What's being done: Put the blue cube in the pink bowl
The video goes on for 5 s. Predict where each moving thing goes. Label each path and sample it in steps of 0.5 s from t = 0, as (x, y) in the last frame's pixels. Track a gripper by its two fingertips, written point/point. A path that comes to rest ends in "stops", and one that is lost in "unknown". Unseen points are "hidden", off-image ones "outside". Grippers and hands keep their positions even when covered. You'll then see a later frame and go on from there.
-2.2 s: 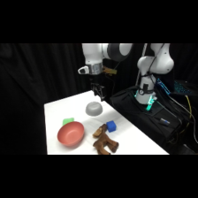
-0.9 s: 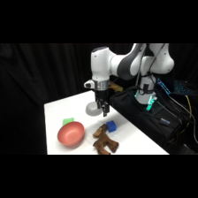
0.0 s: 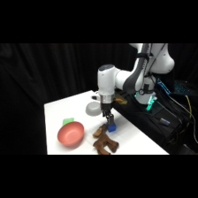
blue cube: (111, 126) (111, 126) (111, 126) (111, 126) (111, 126) (110, 126) (110, 123) (110, 118) (107, 113) (104, 108) (100, 104)
gripper: (104, 117)/(109, 125) (106, 118)/(111, 127) (108, 120)/(113, 129) (108, 121)/(114, 131) (109, 123)/(114, 131) (109, 125)/(112, 130) (110, 121)/(112, 126) (109, 117)/(112, 121) (108, 112)/(111, 117) (106, 107)/(109, 111) (100, 103)/(103, 107)

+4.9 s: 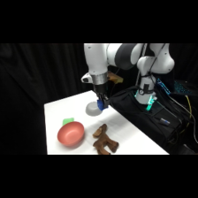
blue cube: (102, 104) (95, 104) (87, 105) (77, 106) (72, 110) (67, 114) (67, 118) (67, 122) (69, 126) (71, 131) (71, 133)
gripper: (101, 104)/(105, 108) (94, 103)/(98, 106) (86, 104)/(89, 108) (77, 105)/(79, 109) (71, 108)/(72, 112) (68, 113)/(69, 117) (68, 118)/(69, 123) (69, 120)/(70, 125) (70, 123)/(71, 128) (71, 125)/(72, 132) (70, 123)/(72, 133)

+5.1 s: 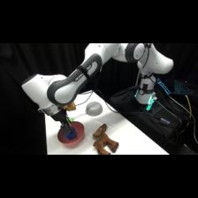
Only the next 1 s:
gripper: (70, 123)/(72, 132) (69, 119)/(71, 129) (72, 111)/(74, 121)

